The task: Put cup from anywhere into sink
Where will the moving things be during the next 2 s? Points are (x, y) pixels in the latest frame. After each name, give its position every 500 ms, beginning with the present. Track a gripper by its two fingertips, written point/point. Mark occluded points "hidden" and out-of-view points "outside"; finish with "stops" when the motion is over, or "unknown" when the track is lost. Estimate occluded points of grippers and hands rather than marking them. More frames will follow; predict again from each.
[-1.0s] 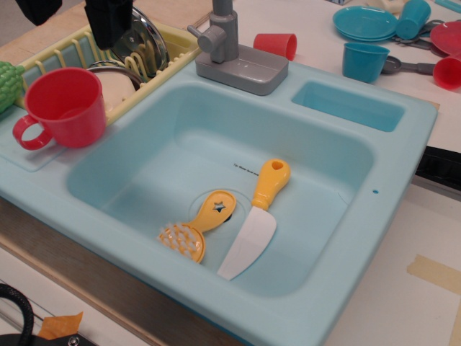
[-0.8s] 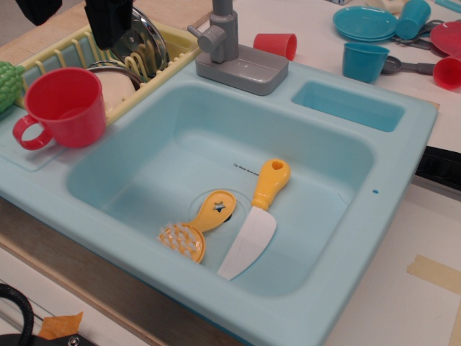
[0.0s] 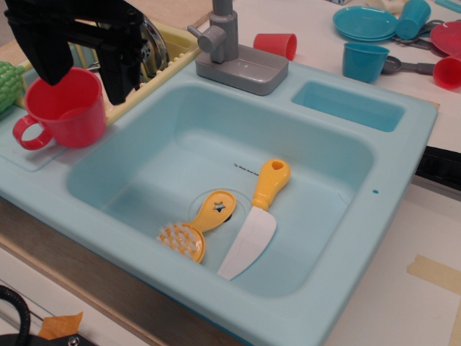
red cup with handle: (63, 109) (63, 110) (63, 112) (105, 114) (178, 119)
black robot gripper: (53, 84)/(117, 105) (64, 108)/(112, 123) (79, 125)/(104, 137) (118, 124)/(139, 135) (189, 128)/(207, 139)

